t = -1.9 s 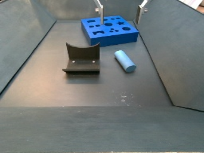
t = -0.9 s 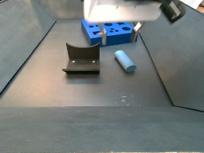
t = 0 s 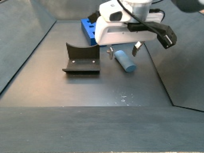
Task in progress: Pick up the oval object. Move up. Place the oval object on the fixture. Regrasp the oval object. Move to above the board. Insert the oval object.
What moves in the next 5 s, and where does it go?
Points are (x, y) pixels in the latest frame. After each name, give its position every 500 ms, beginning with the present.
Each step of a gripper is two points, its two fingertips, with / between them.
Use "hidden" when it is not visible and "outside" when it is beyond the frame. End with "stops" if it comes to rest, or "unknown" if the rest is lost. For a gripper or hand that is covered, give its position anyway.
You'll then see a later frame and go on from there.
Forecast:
light blue oval peg: (125, 61) (125, 61) (125, 61) (124, 61) (123, 57) (125, 48) (127, 39) (129, 28) (132, 12) (118, 6) (108, 6)
gripper: (112, 58)/(132, 55) (113, 62)/(133, 59) (119, 63)/(128, 62) (118, 64)/(126, 62) (117, 61)/(126, 59) (119, 52)/(128, 51) (119, 44)/(129, 43) (121, 31)/(131, 30) (122, 17)/(133, 16) (111, 11)/(123, 12) (101, 9)/(113, 11)

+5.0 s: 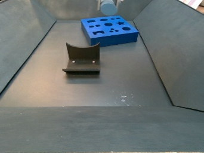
light blue oval peg: (108, 6) (101, 6) (90, 12) (80, 12) (82, 17) (83, 39) (82, 47) (82, 55) stops
gripper: (101, 9)/(113, 11) (94, 9)/(106, 11) (83, 15)/(96, 16) (75, 15)/(87, 15) (76, 16)/(88, 16) (77, 39)/(87, 38) (73, 54)/(91, 53) (68, 44)/(91, 43) (65, 27)/(91, 26) (67, 4)/(93, 3) (67, 5)/(93, 4)

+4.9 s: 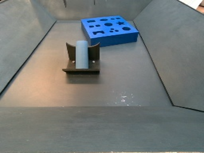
light blue oval peg: (82, 55) (82, 55) (82, 55) (82, 55) (82, 55) (82, 55) (82, 55) (82, 55) (82, 55) (81, 50) (80, 44)
gripper: (67, 5)/(93, 3) (66, 6)/(93, 4) (67, 6)/(94, 5) (67, 5)/(95, 5) (67, 4)/(96, 3) (66, 4)/(95, 2) (70, 20)/(97, 18) (72, 38)/(97, 36) (73, 51)/(96, 49) (73, 52)/(95, 50) (77, 46)/(88, 45)

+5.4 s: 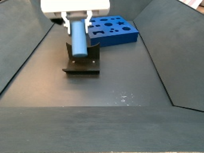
light blue oval peg: (79, 39) (76, 19) hidden hidden hidden hidden hidden hidden hidden (105, 1) (103, 2)
gripper: (74, 35)/(86, 34) (70, 16)/(84, 16) outside outside outside outside outside outside outside outside outside

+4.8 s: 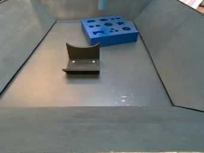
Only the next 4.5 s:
light blue oval peg: (103, 2) (104, 3) (106, 5) (105, 7) (105, 9) (106, 10) (106, 12) (106, 15) (104, 17) (101, 20)
gripper: outside outside (103, 2)/(109, 2) (102, 4)/(108, 5) (102, 7)/(108, 7) (103, 7)/(109, 7) (103, 9)/(110, 9) (103, 12)/(109, 11) (102, 14)/(108, 14) (98, 19)/(104, 18)

